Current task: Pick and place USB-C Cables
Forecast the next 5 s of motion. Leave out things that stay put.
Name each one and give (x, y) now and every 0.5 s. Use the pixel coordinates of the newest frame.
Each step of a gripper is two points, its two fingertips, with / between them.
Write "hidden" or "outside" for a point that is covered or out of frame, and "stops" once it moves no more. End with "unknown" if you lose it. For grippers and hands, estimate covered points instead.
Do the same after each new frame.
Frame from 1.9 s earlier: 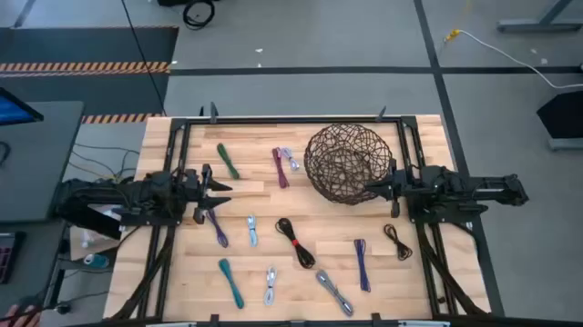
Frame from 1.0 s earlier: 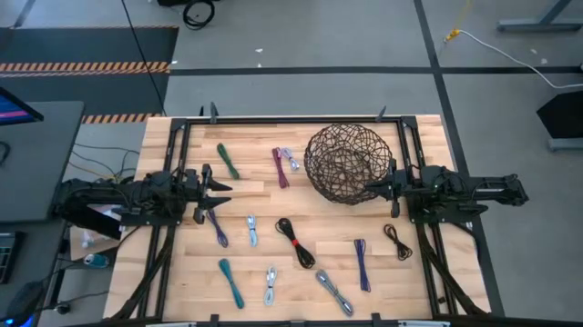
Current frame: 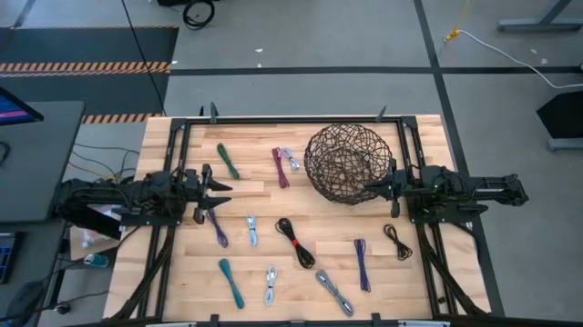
robot's left gripper: (233, 189)/(231, 199) (230, 183)/(229, 191) (222, 175)/(218, 181) (222, 173)/(218, 180) (211, 167)/(207, 175) (203, 158)/(200, 168) stops
robot's right gripper: (365, 187)/(365, 186) (365, 186)/(365, 184) (365, 180)/(365, 179) (378, 170)/(378, 168) (406, 154)/(405, 152) (394, 144)/(391, 138) (367, 178)/(367, 174) (375, 214)/(378, 209) (359, 256)/(363, 251) (365, 275)/(374, 269) (358, 279)/(371, 274)

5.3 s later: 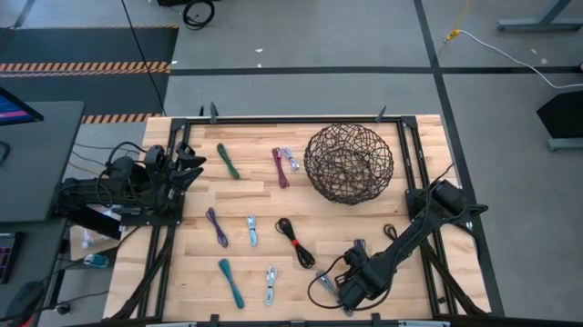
navy blue bundled cable: (363, 265) (362, 265) (360, 265) (349, 254) (337, 215) (345, 158) (353, 101) (351, 105) (347, 137) (346, 161) (345, 173)
robot's right gripper: (356, 280)/(369, 275) (354, 279)/(367, 275) (362, 277)/(363, 277) (350, 272)/(351, 272) (327, 227)/(328, 227) (332, 166)/(332, 166) (356, 119)/(357, 118) (360, 121)/(361, 120) (351, 142)/(351, 141) (358, 174)/(358, 173) (356, 185)/(357, 184)

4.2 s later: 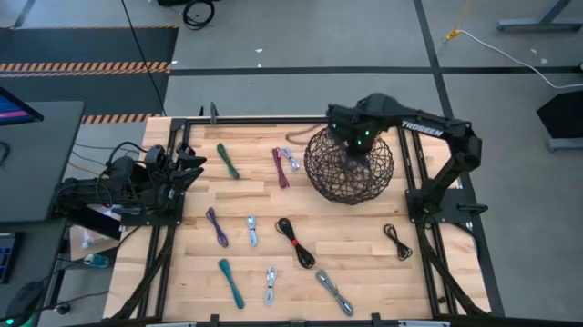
navy blue bundled cable: (347, 154) (346, 166) (345, 177) (344, 184) (344, 184) (344, 184) (344, 184) (344, 184) hidden hidden hidden
robot's left gripper: (207, 159)/(204, 169) (207, 159)/(204, 169) (207, 159)/(204, 169) (207, 159)/(204, 169) (209, 160)/(207, 170) (216, 164)/(214, 173) (216, 164)/(214, 173) (226, 177)/(226, 183) (237, 214)/(235, 222) (244, 225)/(242, 235) (259, 205)/(257, 218)
robot's right gripper: (355, 159)/(356, 159) (353, 178)/(353, 177) (356, 188)/(356, 187) (353, 189)/(353, 184) (334, 178)/(335, 172) (303, 179)/(304, 173) (308, 230)/(310, 223) (305, 249)/(307, 242) (295, 219)/(296, 212) (302, 191)/(302, 184) (307, 226)/(308, 219)

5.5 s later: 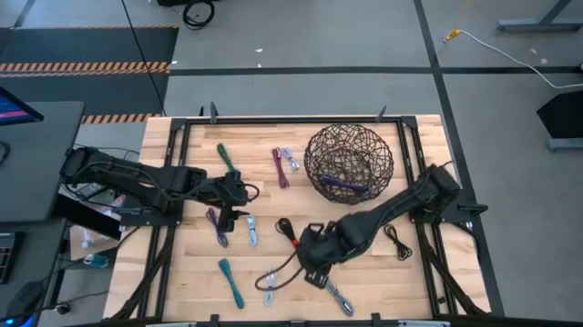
black cable with red strap: (295, 243) (295, 243) (296, 243) (294, 245) (291, 247) (290, 248) (290, 248) (290, 248) (289, 249) (289, 249) (300, 229)
robot's right gripper: (315, 265)/(318, 258) (305, 265)/(308, 258) (307, 265)/(310, 259) (304, 270)/(307, 264) (305, 264)/(305, 264) (308, 247)/(308, 247) (297, 257)/(302, 250) (298, 261)/(304, 252) (299, 267)/(304, 258) (296, 270)/(301, 261) (299, 264)/(299, 263)

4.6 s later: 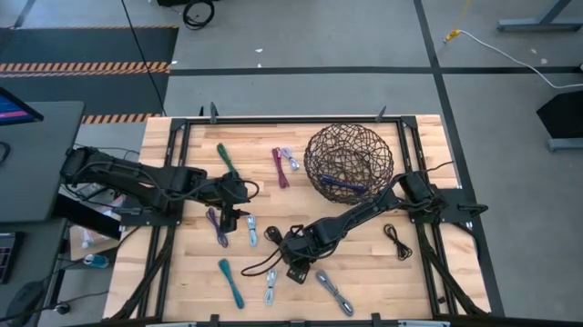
black cable with red strap: (289, 249) (303, 224) (317, 199) (328, 172) (342, 158) (351, 171) (344, 178) stops
robot's left gripper: (251, 202)/(251, 214) (251, 202)/(251, 214) (251, 202)/(251, 214) (252, 202)/(252, 214) (254, 199)/(255, 211) (254, 196)/(255, 208) (254, 196)/(256, 207) (254, 183)/(258, 193) (273, 178)/(277, 188) stops
robot's right gripper: (297, 269)/(301, 261) (300, 263)/(300, 262) (320, 223)/(321, 222) (350, 174)/(351, 173) (360, 152)/(360, 151) (365, 178)/(365, 177) (361, 184)/(361, 183) (350, 174)/(353, 167) (326, 146)/(329, 137) (350, 188)/(352, 180) (382, 233)/(384, 230)

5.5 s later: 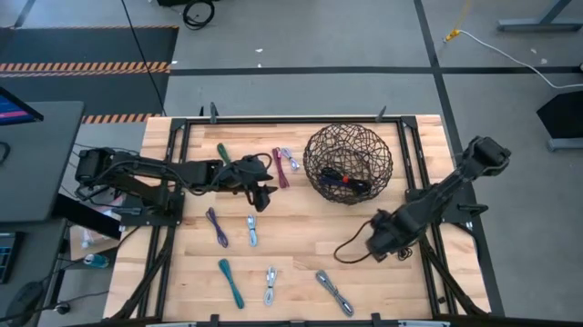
small black bundled cable: (397, 242) (397, 242) (397, 242) (396, 242) (377, 249) (364, 227) (354, 197) (344, 167) (336, 172) stops
robot's left gripper: (274, 178)/(279, 188) (276, 177)/(282, 186) (278, 176)/(283, 185) (278, 175)/(283, 185) (278, 175)/(283, 185) (279, 175)/(284, 185) (279, 176)/(284, 185) (279, 176)/(284, 185) (279, 176)/(284, 185) (279, 175)/(284, 184) (270, 212)/(272, 222)
robot's right gripper: (392, 249)/(395, 246) (394, 246)/(401, 242) (391, 247)/(401, 241) (391, 244)/(397, 241) (379, 250)/(380, 249) (356, 213)/(356, 212) (353, 162)/(353, 161) (350, 175)/(350, 174) (346, 176)/(346, 171) (329, 174)/(330, 168) (313, 180)/(310, 172)

